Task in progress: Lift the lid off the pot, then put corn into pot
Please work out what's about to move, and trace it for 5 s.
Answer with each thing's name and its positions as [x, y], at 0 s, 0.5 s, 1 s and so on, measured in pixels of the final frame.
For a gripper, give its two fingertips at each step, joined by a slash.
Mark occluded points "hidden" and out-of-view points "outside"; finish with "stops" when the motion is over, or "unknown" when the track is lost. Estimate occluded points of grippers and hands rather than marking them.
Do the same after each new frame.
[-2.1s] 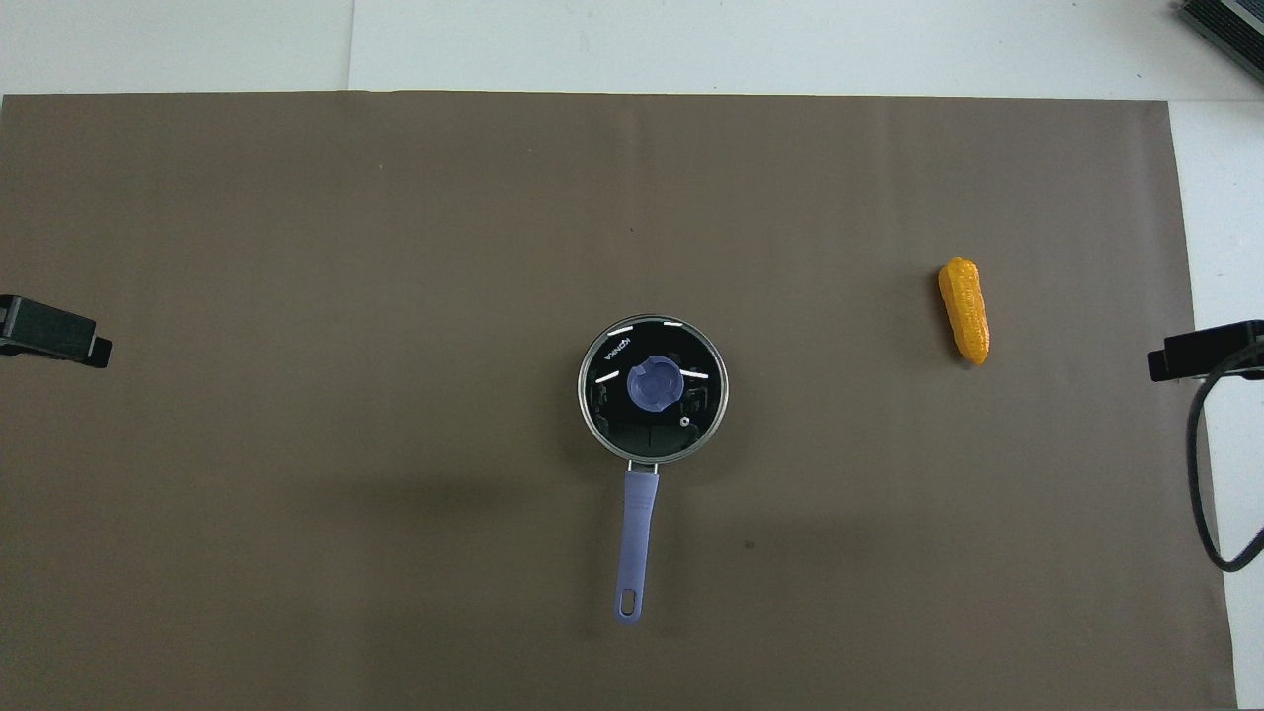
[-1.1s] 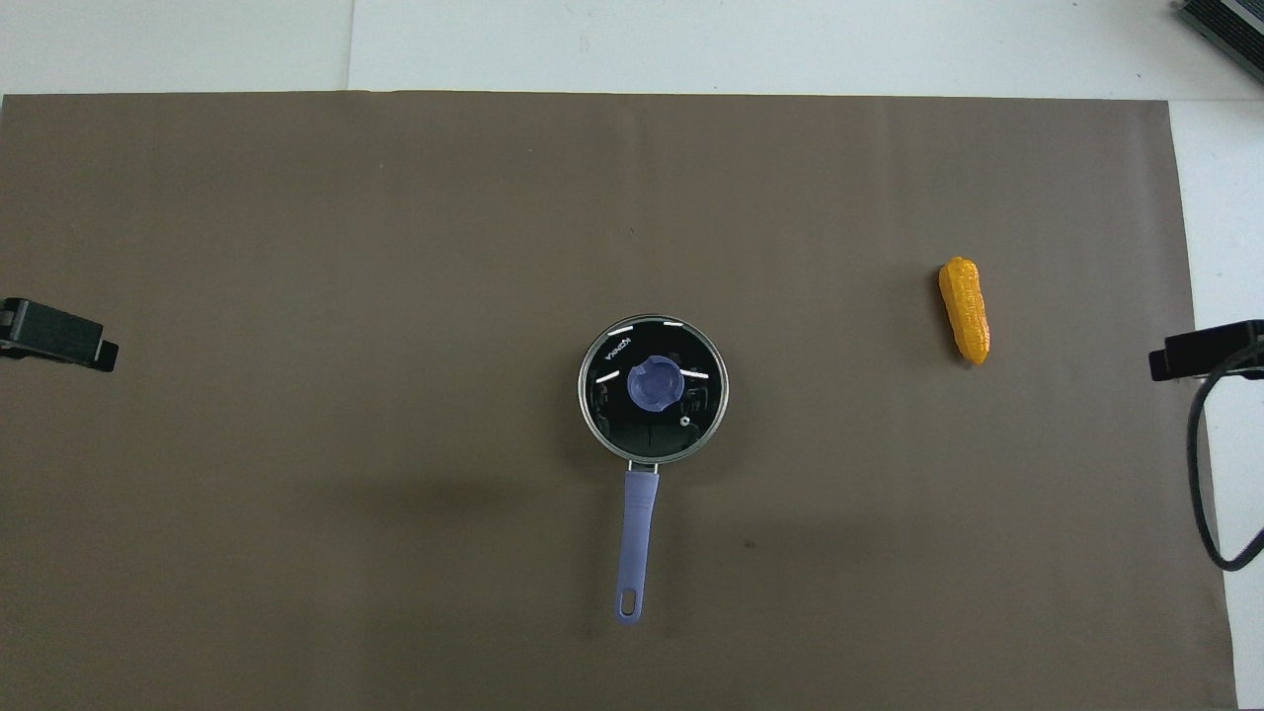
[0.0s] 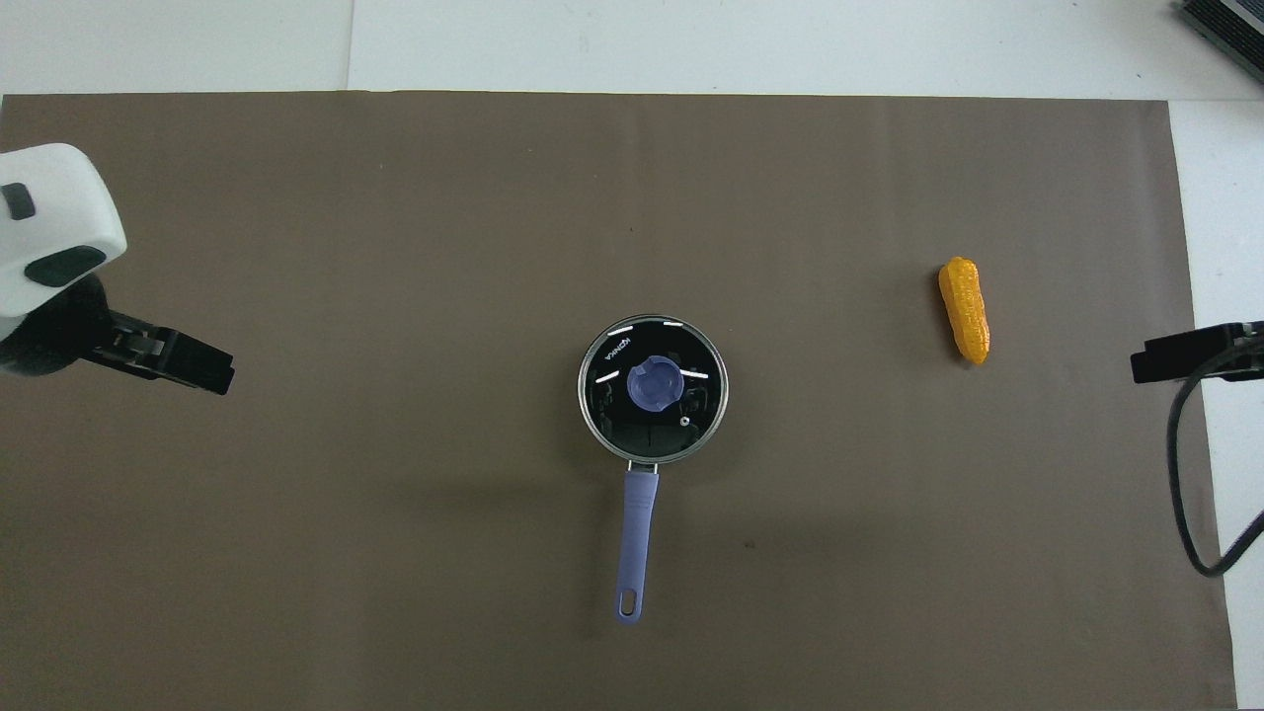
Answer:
glass lid with blue knob: [654, 387] [654, 387] [654, 387] [654, 387] [654, 387] [654, 387] [654, 387] [653, 387] [653, 387] [658, 383] [629, 363]
yellow corn cob: [964, 310] [964, 310] [964, 310] [964, 310] [964, 310] [964, 310] [964, 310] [966, 306] [975, 293] stops
robot's left gripper: [213, 377]/[107, 352] [334, 410]/[235, 369] [465, 405]/[369, 370] [555, 390]/[466, 363] [631, 395]/[549, 376] [665, 392]/[586, 376] [687, 388]/[610, 375] [686, 386]/[610, 375] [675, 383]/[625, 378] [675, 375]/[624, 371] [637, 345]/[582, 345]
robot's right gripper: [1259, 361]/[1143, 368] [1198, 331]/[1092, 337] [1093, 286]/[1006, 290] [1034, 275]/[960, 278] [1008, 272]/[941, 281] [997, 277]/[931, 286] [984, 282]/[932, 291] [971, 283]/[943, 288] [981, 265]/[952, 270] [981, 264]/[952, 270] [986, 256]/[956, 262]

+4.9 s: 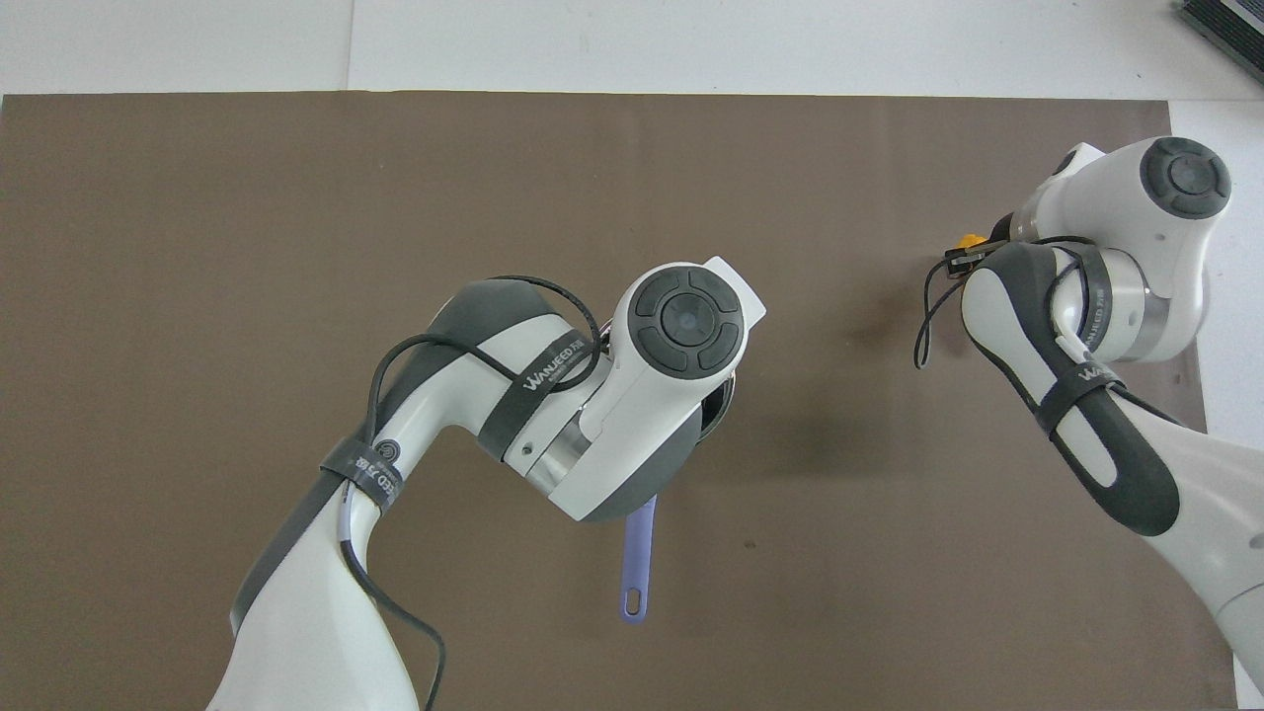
glass lid with blue knob: [660, 377] [553, 327] [408, 288] [375, 293] [215, 355] [185, 382] [179, 396] stops
yellow corn cob: [978, 290] [991, 291] [870, 324] [826, 336] [669, 391] [655, 393] stops
robot's left gripper: [658, 360]/[605, 358] [541, 303]/[483, 306] [419, 275]/[361, 278] [311, 294]/[255, 297] [220, 347]/[168, 345] [182, 375]/[132, 369] [187, 397]/[135, 388] [183, 384]/[106, 374] [211, 343]/[130, 341] [246, 317]/[161, 322] [219, 335]/[125, 334]
robot's right gripper: [983, 261]/[954, 266] [993, 263]/[959, 270] [877, 296]/[842, 302] [730, 352]/[695, 356] [681, 363]/[649, 367] [670, 366]/[638, 370] [667, 367]/[635, 371] [665, 370]/[635, 374] [684, 365]/[615, 374] [749, 333]/[668, 337] [916, 304]/[824, 304]

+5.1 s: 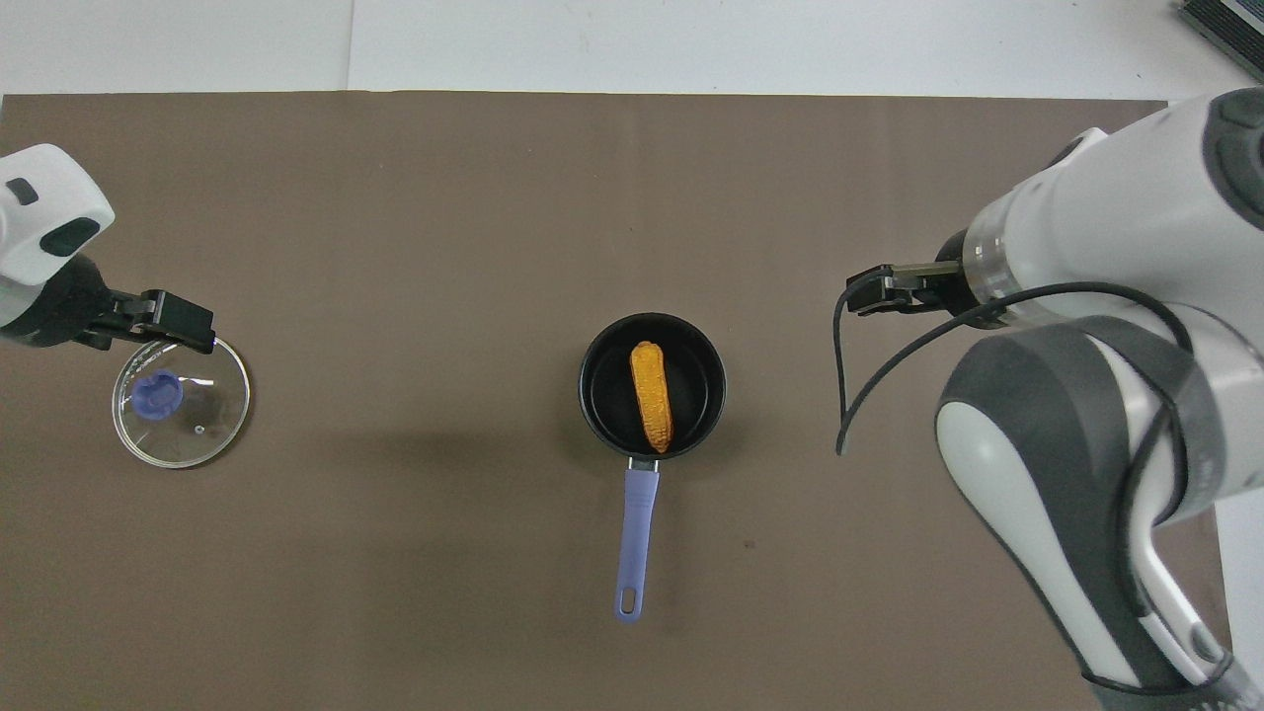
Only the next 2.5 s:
robot's left gripper: [202, 340]/[105, 338] [149, 353]/[42, 350] [140, 372]/[30, 366] [111, 363]/outside [116, 359]/outside [116, 350]/outside
robot's right gripper: [962, 303]/[867, 304] [1107, 331]/[1001, 333] [1222, 339]/[1105, 338] [1244, 340]/[1127, 337] outside/[1184, 366] outside/[1175, 365]

